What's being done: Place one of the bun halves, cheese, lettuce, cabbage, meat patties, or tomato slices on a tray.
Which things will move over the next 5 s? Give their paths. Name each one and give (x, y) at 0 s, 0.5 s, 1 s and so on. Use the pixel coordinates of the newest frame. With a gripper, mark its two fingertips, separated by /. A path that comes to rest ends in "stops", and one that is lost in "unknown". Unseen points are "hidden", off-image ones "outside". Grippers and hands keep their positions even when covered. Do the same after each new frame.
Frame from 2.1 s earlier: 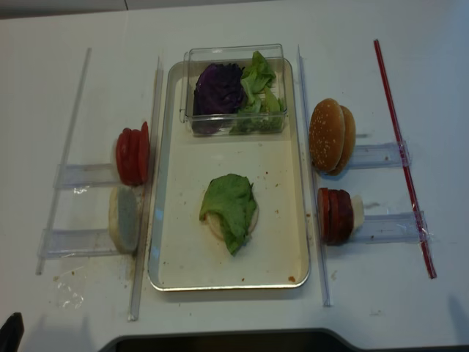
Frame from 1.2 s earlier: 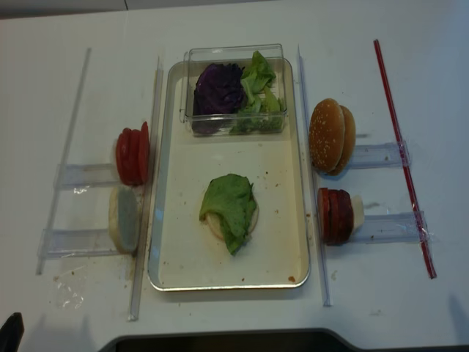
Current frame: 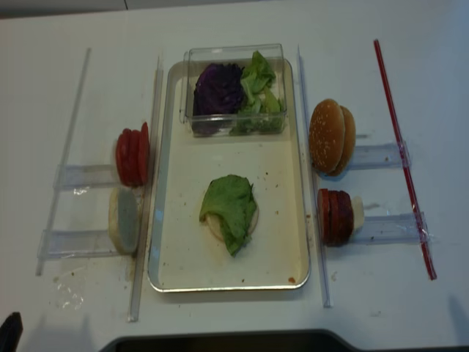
black left gripper: (18, 313)/(0, 296) (8, 253)/(0, 244) (48, 180)/(1, 175) (82, 103)/(36, 97) (123, 107)/(73, 97) (148, 120)/(107, 108) (162, 138)/(125, 128) (167, 144)/(132, 134) (161, 152)/(136, 144) (149, 149)/(140, 145) (146, 145)/(137, 141)

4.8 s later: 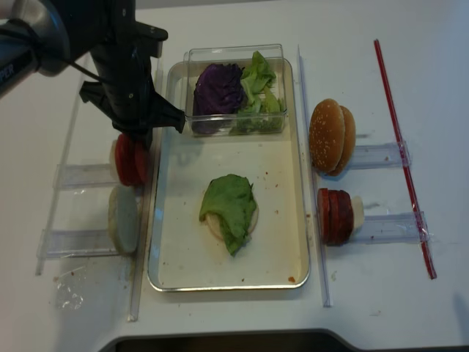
red tomato slice: (141, 154) (139, 146) (136, 132) (138, 124) (156, 141) (186, 170) (206, 173) (228, 188) (232, 190) (236, 192) (237, 196)
black left gripper: (147, 149)/(138, 144) (144, 139)/(135, 135) (141, 124)/(133, 120) (143, 114)/(135, 111) (160, 130)/(152, 129) (188, 159)/(181, 160) (208, 163)/(201, 165) (230, 174)/(223, 177) (234, 177)/(227, 180) (237, 179)/(230, 182) (239, 183)/(232, 186)

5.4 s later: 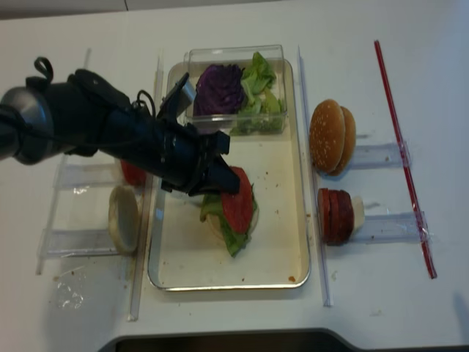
black left gripper: (239, 187)/(232, 190) (239, 187)/(232, 190) (244, 185)/(224, 195) (246, 189)/(216, 202) (232, 180)/(203, 191) (209, 162)/(181, 170) (177, 161)/(143, 164) (125, 166)/(77, 165) (82, 180)/(28, 173) (64, 219)/(16, 204) (66, 276)/(15, 257)

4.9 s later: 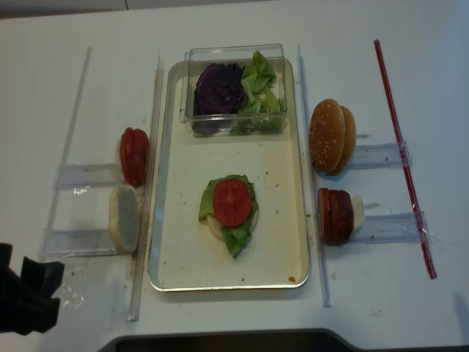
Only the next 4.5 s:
black left gripper: (62, 265)/(11, 246) (75, 311)/(28, 292) (65, 315)/(14, 295) (57, 317)/(8, 297) (51, 320)/(3, 300) (46, 322)/(0, 302) stops

